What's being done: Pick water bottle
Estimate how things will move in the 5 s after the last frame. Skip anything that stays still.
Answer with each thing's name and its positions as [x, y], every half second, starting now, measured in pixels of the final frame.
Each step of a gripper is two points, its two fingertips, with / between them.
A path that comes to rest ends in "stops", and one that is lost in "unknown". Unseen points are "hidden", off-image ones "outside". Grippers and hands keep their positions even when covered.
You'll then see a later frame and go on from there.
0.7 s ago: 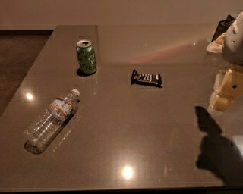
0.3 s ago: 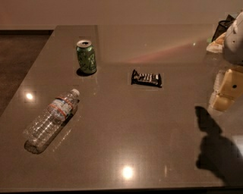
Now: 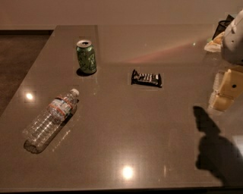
clear plastic water bottle: [52, 119] [52, 119] [52, 119] [52, 119] [52, 119] [52, 119] [52, 119] [52, 119] [52, 119] [52, 119] [57, 122]
robot gripper: [213, 113]/[205, 49] [190, 111]/[178, 48] [166, 110]/[146, 49] [140, 111]/[115, 52] [120, 113]/[90, 59] [106, 117]/[73, 67] [94, 122]/[58, 75] [86, 127]/[48, 83] [83, 131]/[43, 90] [78, 133]/[44, 98] [68, 127]/[54, 111]

